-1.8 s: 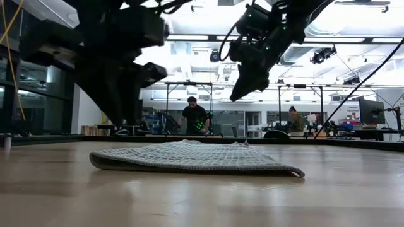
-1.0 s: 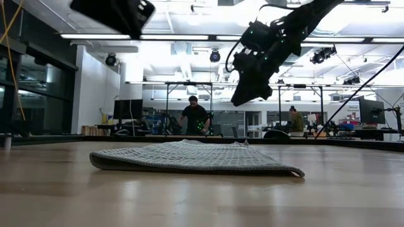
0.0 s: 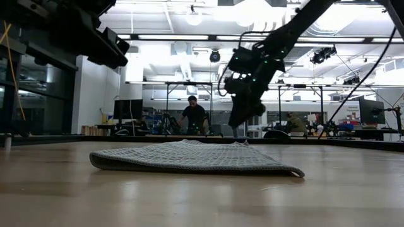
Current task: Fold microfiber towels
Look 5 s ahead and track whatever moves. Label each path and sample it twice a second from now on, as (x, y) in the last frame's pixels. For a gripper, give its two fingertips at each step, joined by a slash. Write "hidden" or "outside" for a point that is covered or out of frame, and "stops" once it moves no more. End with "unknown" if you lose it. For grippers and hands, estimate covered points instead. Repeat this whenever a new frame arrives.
robot's left gripper: (125, 62)/(117, 57) (127, 56)/(118, 50) (127, 55)/(118, 49) (128, 53)/(119, 47) (128, 52)/(120, 46) (146, 83)/(141, 82) (163, 97)/(161, 96) (185, 121)/(183, 120) (175, 126)/(175, 125) (182, 135)/(182, 132) (184, 135)/(185, 133)
robot's right gripper: (229, 123)/(231, 125) (236, 129)/(238, 131) (232, 126)/(234, 129) (234, 138)/(235, 141) (229, 135)/(231, 138) (225, 136)/(226, 138) (227, 136)/(228, 139) (229, 133)/(230, 136) (231, 133)/(232, 135) (231, 133)/(233, 136) (236, 135)/(238, 137)

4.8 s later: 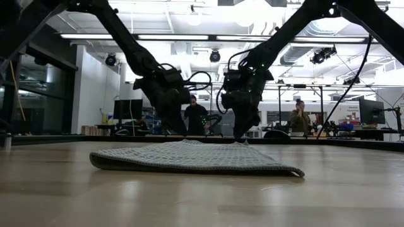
robot's left gripper: (185, 134)/(185, 132) (181, 139)/(181, 137) (181, 139)/(181, 136) (184, 137)/(184, 134) (182, 140)/(182, 138) (183, 143)/(184, 140) (185, 142)/(186, 140) (186, 141)/(186, 140) (184, 142)/(184, 142) (184, 142)/(184, 142) (181, 144)/(181, 144)
robot's right gripper: (234, 135)/(236, 137) (237, 139)/(239, 142) (236, 140)/(238, 144) (237, 141)/(238, 144) (237, 141)/(238, 144) (237, 141)/(238, 143) (237, 141)/(238, 143) (237, 141)/(238, 143) (238, 141)/(239, 143) (239, 143)/(239, 144) (235, 130)/(236, 130)

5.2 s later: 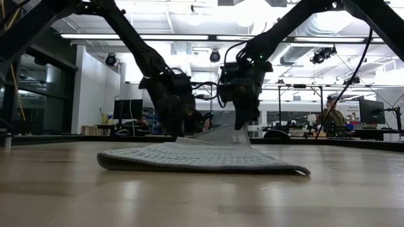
gray waffle-weave towel: (203, 154) (203, 153) (202, 153) (202, 152) (202, 148) (203, 144) stops
robot's left gripper: (182, 143)/(182, 143) (175, 135)/(175, 135) (166, 134)/(166, 134) (164, 139)/(164, 139) (164, 126)/(164, 126) (158, 116)/(158, 116) (155, 115)/(155, 115) (149, 119)/(149, 119) (149, 127)/(149, 127) (149, 129)/(149, 129) (144, 125)/(144, 125)
robot's right gripper: (237, 129)/(237, 129) (236, 130)/(236, 130) (239, 131)/(239, 131) (242, 131)/(242, 131) (244, 115)/(244, 115) (251, 106)/(251, 106) (254, 105)/(254, 105) (257, 112)/(257, 113) (256, 113)/(256, 114) (252, 123)/(252, 123) (259, 125)/(259, 125)

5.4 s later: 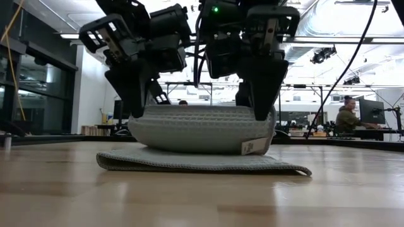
gray waffle-weave towel: (202, 143) (202, 139) (203, 137) (198, 148) (196, 154) stops
robot's left gripper: (134, 120)/(134, 120) (125, 117)/(125, 117) (119, 113)/(119, 113) (122, 119)/(114, 110) (134, 116)/(125, 107) (149, 134)/(146, 130) (148, 105)/(145, 100) (156, 111)/(152, 108) (158, 107)/(154, 103) (159, 122)/(154, 118) (163, 134)/(160, 129)
robot's right gripper: (269, 123)/(269, 124) (277, 120)/(277, 120) (286, 119)/(286, 119) (290, 119)/(287, 126) (286, 118)/(281, 127) (272, 128)/(270, 134) (261, 129)/(260, 133) (241, 125)/(240, 130) (234, 131)/(235, 137) (235, 133)/(236, 143) (236, 133)/(238, 143)

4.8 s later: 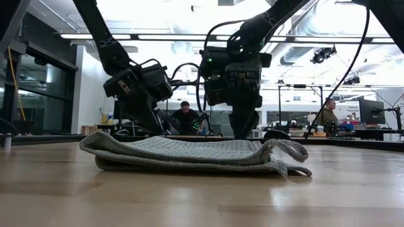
robot's left gripper: (160, 132)/(156, 127) (162, 140)/(160, 136) (160, 147)/(158, 142) (159, 145)/(157, 139) (160, 137)/(158, 132) (159, 135)/(158, 129) (159, 144)/(158, 138) (159, 147)/(159, 142) (160, 143)/(159, 137) (164, 138)/(163, 131) (162, 144)/(161, 138)
robot's right gripper: (235, 133)/(237, 143) (241, 134)/(242, 144) (243, 136)/(243, 145) (238, 134)/(239, 147) (240, 139)/(240, 153) (240, 138)/(240, 153) (242, 137)/(242, 152) (243, 137)/(243, 153) stops

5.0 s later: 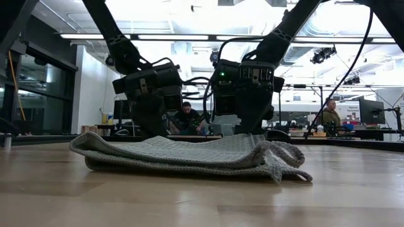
robot's left gripper: (162, 144)/(161, 138) (161, 143)/(160, 136) (169, 135)/(168, 128) (163, 142)/(162, 135) (166, 143)/(164, 136) (164, 146)/(163, 139) (160, 152)/(158, 147) (161, 150)/(161, 150) (159, 143)/(159, 143) (162, 134)/(162, 134) (164, 133)/(164, 133)
robot's right gripper: (244, 134)/(243, 151) (243, 134)/(243, 150) (244, 131)/(244, 149) (247, 132)/(246, 150) (247, 132)/(246, 150) (247, 132)/(246, 150) (247, 131)/(247, 150) (247, 138)/(248, 145) (248, 145)/(248, 146) (247, 134)/(247, 135) (247, 139)/(247, 139)

